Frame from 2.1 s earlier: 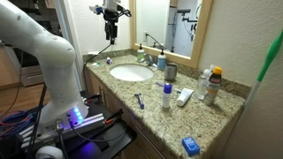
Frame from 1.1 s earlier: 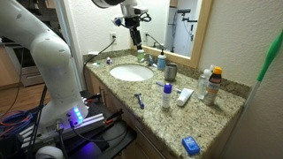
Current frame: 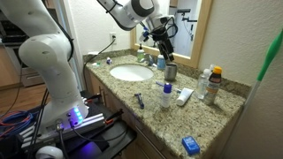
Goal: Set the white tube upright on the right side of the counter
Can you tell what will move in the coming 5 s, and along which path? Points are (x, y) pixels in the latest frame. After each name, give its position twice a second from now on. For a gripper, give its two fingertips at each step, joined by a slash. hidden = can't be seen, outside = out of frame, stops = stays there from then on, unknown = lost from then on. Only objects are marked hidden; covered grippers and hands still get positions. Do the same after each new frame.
white tube: (184, 96) (184, 96) (184, 96) (184, 96) (184, 96) (184, 96) (185, 96) (186, 96) (187, 97) (188, 97) (183, 88)
gripper: (172, 60)/(166, 59) (176, 60)/(169, 60) (196, 67)/(185, 70) (197, 71)/(184, 75) (192, 78)/(180, 82) (190, 83)/(177, 86) (194, 84)/(181, 88) (197, 85)/(185, 89) (196, 88)/(188, 91) (193, 91)/(191, 92) (188, 87)/(187, 87)

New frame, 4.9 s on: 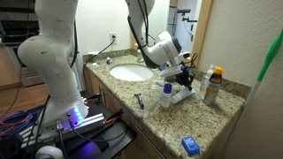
white tube: (183, 95) (184, 72) (193, 47) (201, 38) (209, 29) (215, 15) (214, 1) hidden hidden hidden hidden
gripper: (190, 89)/(189, 89) (190, 68)/(189, 68) (202, 38)/(202, 38) (210, 38)/(209, 38) (217, 21)/(216, 21) outside outside outside outside outside outside

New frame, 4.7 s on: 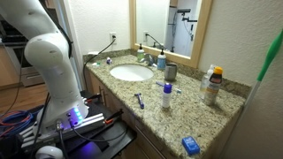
white tube: hidden hidden hidden (213, 6) (212, 9) (216, 12) (223, 29) (222, 33) (202, 19) (185, 20) (183, 28)
gripper: outside outside outside outside outside outside (241, 13)/(240, 14) (238, 19)/(237, 19) outside (193, 5)/(193, 6) (189, 17)/(189, 17)

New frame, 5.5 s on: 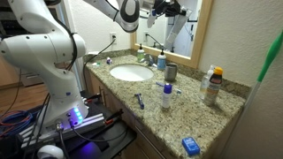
white tube: (178, 26) (184, 43) (183, 45) (182, 47) (182, 48) (194, 52) (196, 54) (195, 56) (195, 61) (195, 67) (197, 73)
gripper: (185, 12)/(185, 13) (190, 33)/(190, 33) (188, 36)/(188, 36) (184, 38)/(183, 38) (186, 40)/(186, 40) (200, 43)/(200, 43) (198, 46)/(198, 46) (199, 45)/(199, 45) (200, 50)/(200, 50) (201, 56)/(201, 56) (202, 60)/(202, 60)

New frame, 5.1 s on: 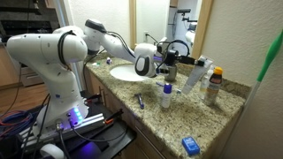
white tube: (197, 73) (196, 72) (198, 67) (199, 61) (204, 69) (212, 84) (212, 91) (211, 97) (210, 103) (206, 111) (196, 119)
gripper: (203, 62)/(203, 63) (201, 68)/(201, 68) (202, 48)/(202, 48) (203, 49)/(203, 49) (209, 56)/(209, 56) (220, 69)/(220, 69) (221, 74)/(221, 74) (216, 88)/(216, 88) (219, 95)/(219, 94) (221, 102)/(221, 102) (213, 113)/(212, 113)

